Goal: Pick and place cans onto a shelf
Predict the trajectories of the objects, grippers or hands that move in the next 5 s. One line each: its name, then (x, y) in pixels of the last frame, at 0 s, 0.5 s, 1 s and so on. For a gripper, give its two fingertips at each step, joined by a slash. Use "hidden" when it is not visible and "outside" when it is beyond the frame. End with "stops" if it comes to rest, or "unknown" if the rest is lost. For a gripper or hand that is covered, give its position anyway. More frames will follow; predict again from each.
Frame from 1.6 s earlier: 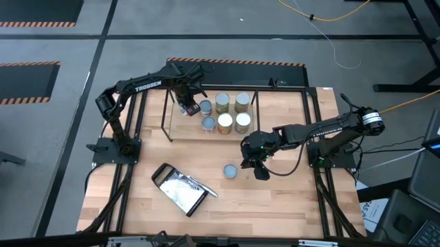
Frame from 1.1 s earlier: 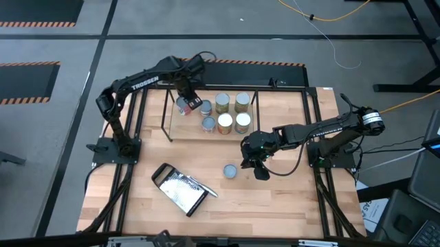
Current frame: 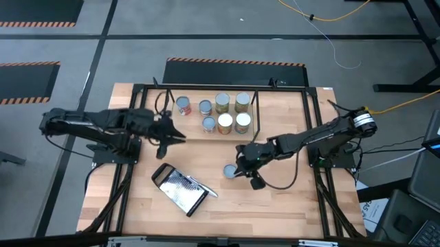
small can with orange label: (230, 172) (230, 171) (230, 171) (223, 168) (207, 143) (197, 126) (190, 124) (190, 127) (191, 128) (191, 128) (189, 135)
robot's left gripper: (186, 137)/(186, 141) (190, 150)/(189, 153) stops
robot's right gripper: (235, 177)/(234, 174) (234, 178)/(233, 175) (233, 178)/(232, 176) (226, 179)/(226, 179) (206, 151)/(206, 151) (196, 121)/(195, 121) (190, 129)/(190, 129) (190, 133)/(190, 133) stops

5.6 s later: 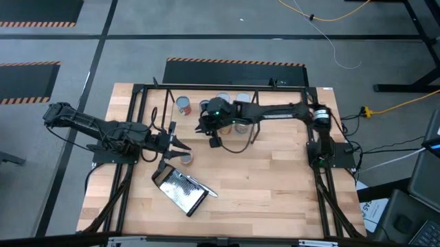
robot's left gripper: (191, 150)/(190, 154) (192, 160)/(191, 163) (180, 165)/(181, 168) (174, 156)/(175, 159) (175, 155)/(176, 158) (180, 155)/(181, 158) (184, 156)/(185, 158) (188, 156)/(188, 157) (190, 157)/(190, 157) (184, 158)/(184, 158) (185, 158)/(185, 158)
robot's right gripper: (196, 133)/(195, 130) (218, 150)/(217, 148) (211, 159)/(210, 157) (201, 163)/(200, 161) (196, 163)/(195, 160) (195, 162)/(195, 160) (198, 162)/(198, 160) (201, 163)/(200, 161) (209, 162)/(208, 160) (201, 160)/(200, 158) (199, 161)/(198, 159)

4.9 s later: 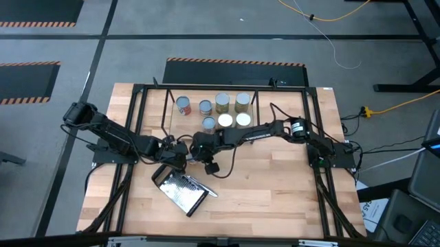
robot's left gripper: (185, 158)/(185, 158) (185, 158)/(185, 158) (185, 157)/(185, 159) (185, 157)/(186, 158) (187, 158)/(187, 158) (186, 159)/(186, 160) (190, 160)/(190, 160) (192, 156)/(192, 156) (200, 159)/(200, 159) (195, 156)/(195, 156) (189, 157)/(189, 157)
robot's right gripper: (198, 160)/(197, 158) (201, 161)/(200, 159) (200, 162)/(199, 159) (200, 161)/(199, 158) (205, 162)/(204, 160) (207, 163)/(206, 160) (204, 162)/(204, 160) (205, 163)/(204, 161) (205, 162)/(204, 159) (207, 160)/(206, 158) (206, 156)/(205, 154)

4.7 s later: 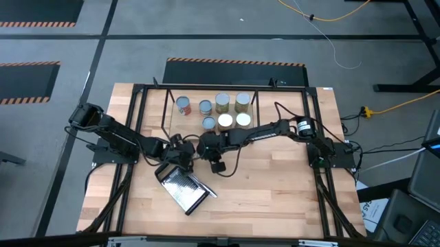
small can with orange label: hidden hidden hidden hidden hidden hidden hidden hidden (208, 153) (220, 151) (222, 151)
robot's left gripper: (194, 155)/(194, 155) (187, 158)/(187, 159) (190, 156)/(191, 160) (192, 160)/(192, 164) (191, 163)/(191, 167) (191, 163)/(191, 164) (192, 162)/(192, 163) (198, 162)/(198, 162) (210, 159)/(210, 159) (221, 158)/(221, 158) (223, 158)/(223, 158)
robot's right gripper: (206, 157)/(206, 155) (205, 156)/(204, 154) (204, 156)/(204, 154) (204, 156)/(204, 154) (204, 156)/(204, 153) (207, 156)/(206, 153) (212, 155)/(212, 152) (226, 157)/(226, 154) (232, 162)/(232, 159) (228, 161)/(227, 158) (228, 164)/(227, 162)

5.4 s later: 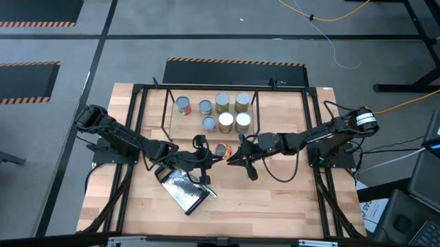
small can with orange label: (223, 151) (223, 151) (223, 151) (223, 150) (223, 150) (223, 150) (227, 154) (231, 159) (234, 163) hidden hidden
robot's left gripper: (223, 158)/(223, 158) (223, 158)/(223, 158) (223, 158)/(223, 158) (223, 158)/(223, 158) (223, 158)/(223, 158) (223, 157)/(223, 160) (220, 162)/(219, 166) (219, 159)/(219, 163) stops
robot's right gripper: (227, 164)/(227, 161) (228, 163)/(227, 160) (228, 164)/(227, 158) (226, 161)/(224, 154) (225, 157)/(225, 156) (225, 157)/(225, 157) (234, 162)/(234, 162) (244, 161)/(244, 160) (242, 163)/(241, 163) (244, 164)/(243, 163) (246, 160)/(245, 159)

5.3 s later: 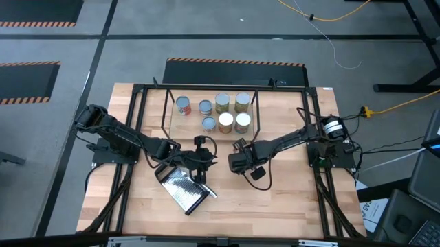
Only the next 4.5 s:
small can with orange label: hidden hidden hidden (231, 159) (231, 159) (231, 159) (231, 160) (229, 160) (228, 157) (213, 141)
robot's left gripper: (218, 158)/(218, 162) (218, 158)/(218, 162) (218, 158)/(218, 162) (219, 157)/(219, 161) (230, 156)/(230, 160) (235, 158)/(234, 162) (231, 164)/(230, 167) (228, 164)/(227, 167) (228, 163)/(228, 164) (224, 153)/(224, 154)
robot's right gripper: (245, 161)/(243, 158) (245, 161)/(243, 158) (237, 161)/(234, 157) (241, 158)/(239, 154) (250, 154)/(249, 149) (254, 158)/(254, 153) (251, 160)/(251, 156) (251, 160)/(251, 156) (251, 163)/(251, 159) (254, 163)/(254, 159)

